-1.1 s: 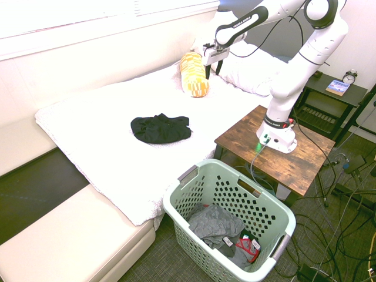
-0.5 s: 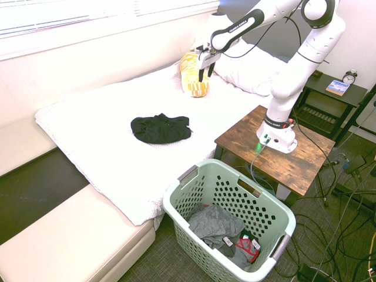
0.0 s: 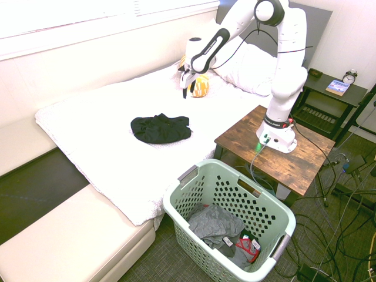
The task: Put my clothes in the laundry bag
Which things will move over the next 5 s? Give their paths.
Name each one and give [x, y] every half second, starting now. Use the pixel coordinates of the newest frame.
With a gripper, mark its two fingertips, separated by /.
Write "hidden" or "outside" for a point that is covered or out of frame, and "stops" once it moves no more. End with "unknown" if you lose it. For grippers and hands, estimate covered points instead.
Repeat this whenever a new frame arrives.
black garment: [161, 129] [161, 129] [160, 130] [160, 130] [160, 130] [160, 131] [159, 131] [160, 133] [184, 154] [201, 173] [209, 186]
robot gripper: [184, 98]/[192, 93] [176, 121]/[182, 115] [171, 129]/[176, 124] [169, 132]/[174, 127] [170, 130]/[172, 128] [169, 130]/[170, 129] [165, 126]/[166, 125] [163, 124]/[164, 123] [198, 148]/[198, 146] [228, 177]/[228, 175] [246, 203]/[244, 201]

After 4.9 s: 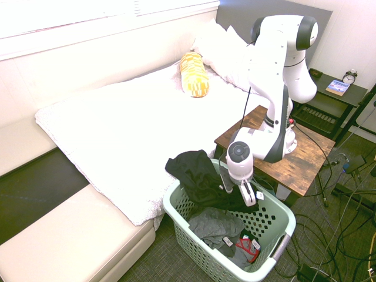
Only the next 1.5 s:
black garment: [209, 185] [210, 189] [209, 210] [211, 216]
robot gripper: [247, 202]/[246, 200] [243, 205]/[241, 201] [238, 198]/[233, 182] [207, 147]/[209, 134]

